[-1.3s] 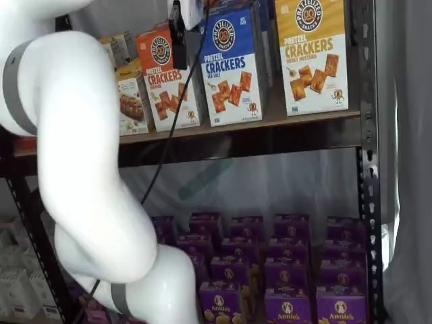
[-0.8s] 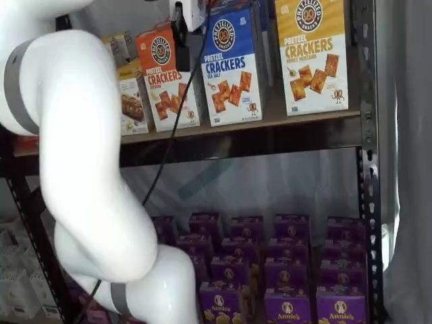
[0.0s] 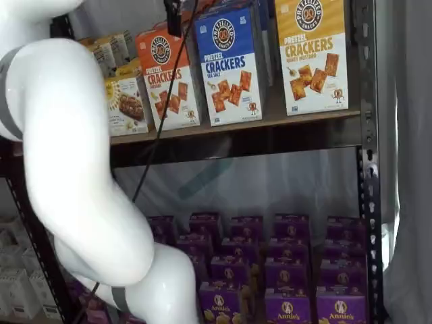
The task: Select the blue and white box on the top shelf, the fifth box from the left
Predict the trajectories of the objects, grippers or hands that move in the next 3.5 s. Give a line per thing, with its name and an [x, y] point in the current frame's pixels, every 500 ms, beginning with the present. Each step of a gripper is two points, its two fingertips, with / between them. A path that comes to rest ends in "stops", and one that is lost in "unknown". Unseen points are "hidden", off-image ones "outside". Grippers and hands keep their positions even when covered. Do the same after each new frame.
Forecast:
blue and white pretzel crackers box: [232, 67] [232, 67] [232, 67] [231, 67] [230, 68] [229, 70] [226, 70] [220, 71]
robot gripper: [175, 35]/[187, 34] [195, 35]/[205, 34] [212, 37]/[221, 36] [215, 44]/[224, 42] [216, 48]/[223, 46] [216, 50]/[222, 48] [213, 50]/[220, 48] [206, 50]/[214, 47]

